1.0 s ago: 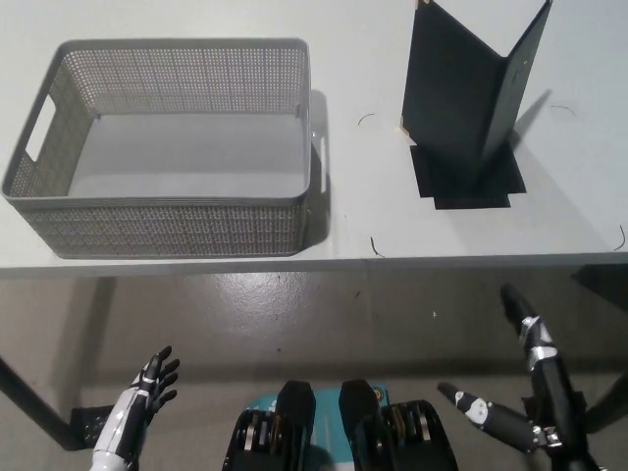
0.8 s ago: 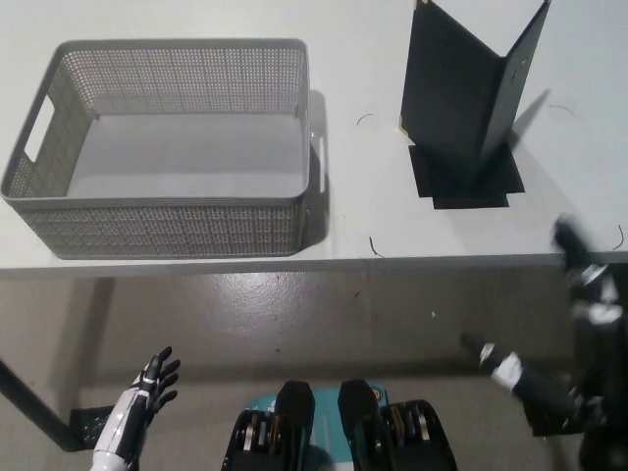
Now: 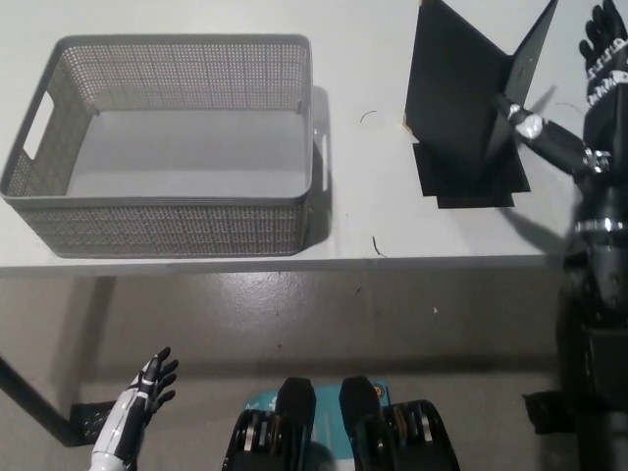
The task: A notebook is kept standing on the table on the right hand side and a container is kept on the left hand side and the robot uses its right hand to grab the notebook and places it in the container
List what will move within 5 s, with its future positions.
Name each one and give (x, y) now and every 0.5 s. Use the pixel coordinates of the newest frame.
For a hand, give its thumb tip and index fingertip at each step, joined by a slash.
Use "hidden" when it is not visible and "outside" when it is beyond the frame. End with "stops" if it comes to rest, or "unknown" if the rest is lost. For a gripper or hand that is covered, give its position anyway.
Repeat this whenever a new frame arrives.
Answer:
black notebook: (470, 88) (464, 86) (444, 81) (481, 86) (472, 8) hidden (213, 37) (199, 97) (220, 157) stops
left robot hand: (156, 358)/(169, 348) (155, 357)/(168, 347) (156, 358)/(169, 348) (159, 356)/(172, 346) (161, 358)/(173, 347) (164, 356)/(175, 346) (164, 356)/(175, 345) (166, 356)/(177, 345) (170, 357)/(180, 344) stops
right robot hand: (498, 98)/(607, 0) (457, 83)/(538, 18) (405, 128)/(477, 88) (456, 111)/(506, 106) (470, 5)/(523, 10) outside (208, 28)/(266, 2) (185, 96)/(235, 11) outside outside (434, 83)/(540, 0)

